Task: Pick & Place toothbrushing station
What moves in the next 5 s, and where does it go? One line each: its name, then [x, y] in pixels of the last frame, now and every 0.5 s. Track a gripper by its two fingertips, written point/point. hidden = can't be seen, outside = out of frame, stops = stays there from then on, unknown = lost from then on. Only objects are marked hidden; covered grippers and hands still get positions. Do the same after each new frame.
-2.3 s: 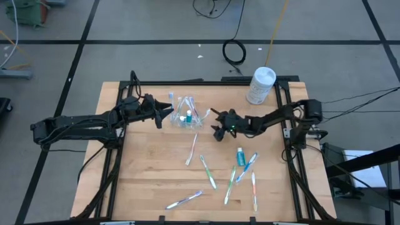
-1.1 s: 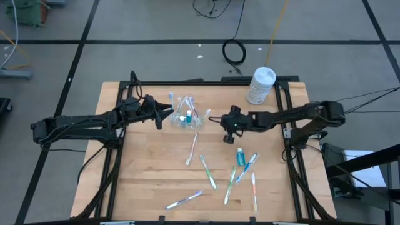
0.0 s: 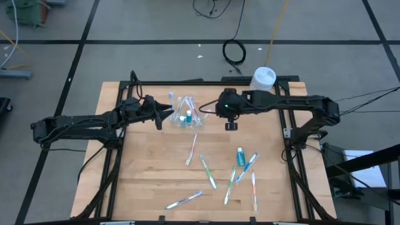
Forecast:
robot's left gripper: [172, 107]/[174, 111] [172, 107]/[174, 111] [172, 107]/[174, 111] [172, 107]/[174, 111] [172, 107]/[174, 111] [172, 107]/[174, 112] [182, 119]/[182, 126] [191, 117]/[191, 124] [191, 120]/[191, 123] [191, 122]/[191, 122] [190, 114]/[190, 114]
robot's right gripper: [221, 111]/[221, 111] [219, 110]/[219, 110] [218, 111]/[218, 111] [217, 109]/[217, 109] [213, 107]/[213, 107] [197, 114]/[197, 114] [197, 120]/[197, 120] [196, 124]/[196, 124] [196, 124]/[196, 124] [198, 120]/[199, 117] [207, 126]/[207, 121]

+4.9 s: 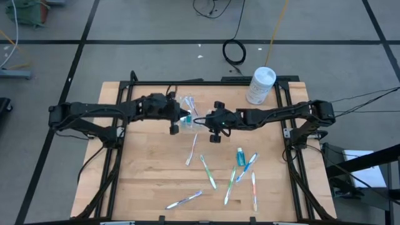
robot's left gripper: [190, 114]/[190, 114] [194, 116]/[194, 116] [192, 118]/[192, 118] [194, 120]/[194, 120] [193, 120]/[193, 120] [193, 119]/[193, 119] [194, 121]/[194, 122] [192, 116]/[191, 122] [180, 117]/[180, 124] [186, 139]/[186, 146] [189, 141]/[185, 147]
robot's right gripper: [204, 125]/[205, 120] [216, 134]/[217, 130] [224, 142]/[224, 137] stops

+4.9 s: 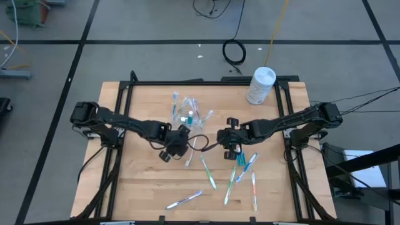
pink and white toothbrush: [192, 151] [192, 151] [192, 151] [191, 150] [189, 148] [186, 140] [180, 113] [179, 105] [175, 106] [173, 108] [173, 109]
robot's left gripper: [185, 143]/[181, 149] [190, 150]/[184, 153] [193, 153]/[187, 153] [191, 153]/[186, 152] [189, 152]/[189, 152] [187, 142]/[187, 142] [182, 109]/[182, 110] [182, 101]/[183, 102] [174, 103]/[175, 103] [172, 103]/[173, 104] [173, 106]/[174, 108]

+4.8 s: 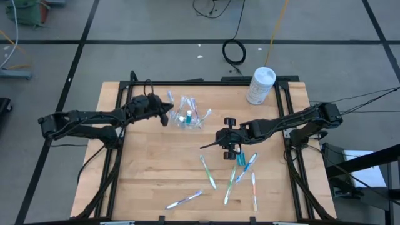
purple and white toothbrush: [184, 200] [184, 200] [184, 200] [184, 200] [184, 200] [184, 200] [184, 200] [185, 200] [186, 189] [187, 172] [188, 155]
robot's left gripper: [173, 105]/[173, 106] [172, 104]/[175, 108] [167, 105]/[171, 110] [174, 131]/[174, 139] [182, 164]/[181, 172] [190, 192]/[188, 200] [190, 185]/[190, 193] [191, 193]/[191, 201] [189, 192]/[189, 195] [188, 172]/[188, 172] [183, 143]/[183, 143]
robot's right gripper: [219, 142]/[219, 138] [219, 142]/[219, 138] [218, 142]/[218, 137] [218, 142]/[218, 137] [212, 141]/[212, 137] [208, 141]/[208, 136] [205, 140]/[205, 136] [207, 147]/[207, 143] [208, 147]/[208, 142] [205, 146]/[205, 141] [198, 148]/[197, 143]

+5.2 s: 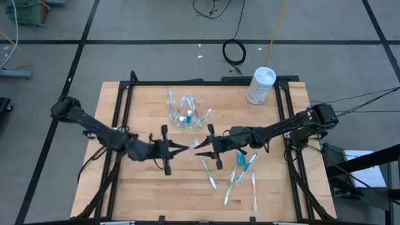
purple and white toothbrush: [189, 148] [189, 146] [190, 145] [191, 144] [193, 138] [195, 124] [196, 113] stops
robot's left gripper: [189, 147]/[189, 147] [188, 145]/[188, 146] [190, 145]/[190, 145] [190, 144]/[190, 144] [189, 133]/[190, 139] stops
robot's right gripper: [195, 153]/[194, 148] [192, 148]/[191, 141] [192, 147]/[191, 141] [192, 145]/[192, 144] [194, 136]/[194, 136] [199, 116]/[199, 116] [196, 113]/[196, 113] [195, 115]/[196, 115] [194, 115]/[196, 112] [192, 103]/[194, 99] [198, 107]/[200, 103]

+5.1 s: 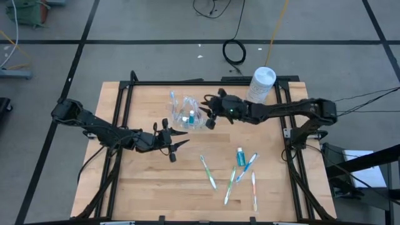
blue and white toothbrush: [246, 167] [246, 167] [246, 167] [247, 168] [248, 169] [248, 169] [249, 169] [250, 170] [243, 175] [233, 181] [231, 183]
robot's right gripper: [200, 108]/[201, 104] [229, 138]/[231, 134] [240, 163]/[240, 158] [239, 149]/[241, 145] [240, 150]/[242, 147] [241, 164]/[242, 160] [245, 172]/[244, 167] [248, 176]/[247, 172] [247, 176]/[246, 174] [227, 175]/[227, 175] [229, 181]/[229, 180]

